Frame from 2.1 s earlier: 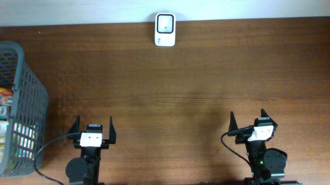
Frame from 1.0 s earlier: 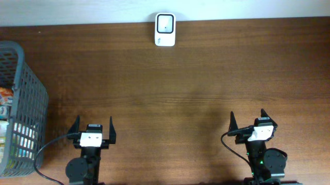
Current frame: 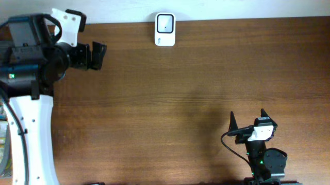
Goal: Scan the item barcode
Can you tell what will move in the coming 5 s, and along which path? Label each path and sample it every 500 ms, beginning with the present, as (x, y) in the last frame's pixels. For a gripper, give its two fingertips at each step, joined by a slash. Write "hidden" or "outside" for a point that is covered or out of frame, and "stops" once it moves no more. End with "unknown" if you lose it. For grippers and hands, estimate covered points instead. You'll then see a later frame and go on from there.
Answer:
green snack pouch: (2, 145) hidden hidden hidden hidden hidden (2, 135) (2, 134) hidden hidden hidden
pale yellow and blue snack bag: (4, 131) (4, 131) (4, 131) (4, 131) (4, 131) (4, 125) (5, 114) stops
orange tissue pack: hidden (6, 95) (6, 95) (6, 95) (6, 95) (6, 94) (9, 92) (12, 91) stops
robot's left gripper: (74, 39)/(105, 46) outside outside/(8, 123) outside/(19, 135) outside/(12, 143) outside/(8, 141) outside/(8, 112) outside/(16, 125) (5, 137)/(15, 126) outside (66, 28)/(68, 27)

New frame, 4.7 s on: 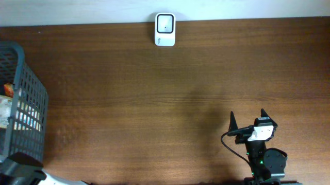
pale yellow and blue snack bag: (5, 112) (5, 112) (5, 112) (5, 112) (5, 112) hidden hidden hidden (129, 96) stops
robot's left gripper: outside (120, 45)/(122, 45) (145, 91)/(165, 96) (38, 36)/(68, 24) outside (13, 122)/(27, 101) (19, 111)/(20, 109) outside/(2, 44) (126, 94)/(135, 94) (70, 27)/(103, 23) outside

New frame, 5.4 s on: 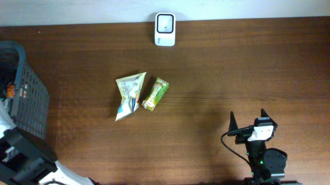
orange tissue pack: (16, 91) (16, 91) (16, 91) hidden hidden (145, 63) (183, 108) stops
robot's left gripper: outside/(10, 76) (0, 105)/(18, 86) (7, 99)/(24, 88) (22, 99)/(22, 99) outside (157, 76)/(157, 76) (162, 89)/(178, 94) outside outside/(5, 89) outside/(10, 96) (10, 105)/(10, 105)

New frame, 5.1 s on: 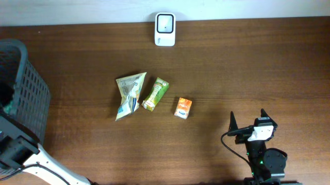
teal tissue pack: (6, 106) hidden (185, 87) (199, 97) (199, 97) (199, 97) (199, 97) (199, 97) (198, 97) (196, 100) (198, 81)
robot's left gripper: (9, 98)/(9, 98) (85, 29)/(85, 29) (194, 97)/(194, 97) (171, 57)/(191, 69) (64, 47)/(93, 43) (60, 48)/(89, 44) stops
robot's right gripper: (232, 112)/(260, 109) (232, 112)/(260, 109) (232, 112)/(260, 109) (232, 112)/(260, 109) (232, 112)/(260, 109) (224, 111)/(251, 102) (214, 88)/(235, 76) (205, 93)/(215, 88) (204, 96)/(208, 94) (202, 99)/(202, 99) (206, 81)/(206, 81)

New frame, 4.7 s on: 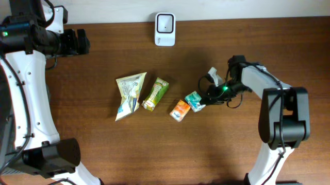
teal tissue pack: (195, 101) (200, 67) (178, 43) (155, 19) hidden hidden hidden hidden (216, 50) (243, 85) (245, 86)
robot's right gripper: (202, 102)/(202, 102) (206, 72)/(206, 72) (196, 34)/(196, 34) (163, 21)/(164, 21) (160, 11)/(160, 10) (168, 20)/(168, 20) (170, 20)/(170, 20) (172, 16)/(172, 16) (224, 54)/(224, 54) (244, 83)/(252, 86) (189, 72)/(204, 77)

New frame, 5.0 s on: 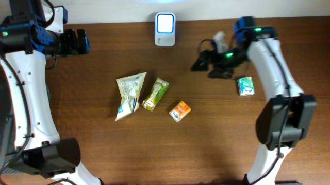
orange tissue pack: (180, 112) (180, 112) (192, 110) (196, 109) (196, 109) (193, 110) (195, 82) (206, 94) (206, 94) (205, 94) (202, 98)
robot's right gripper: (189, 72)/(204, 77) (157, 120)/(157, 120) (177, 108)/(177, 107) (200, 90)/(209, 89) (201, 106)/(205, 104) (199, 110)/(199, 110) (202, 83)/(203, 83) (206, 86)/(216, 84) (215, 91)/(215, 91) (212, 83)/(212, 82) (208, 100)/(211, 99)

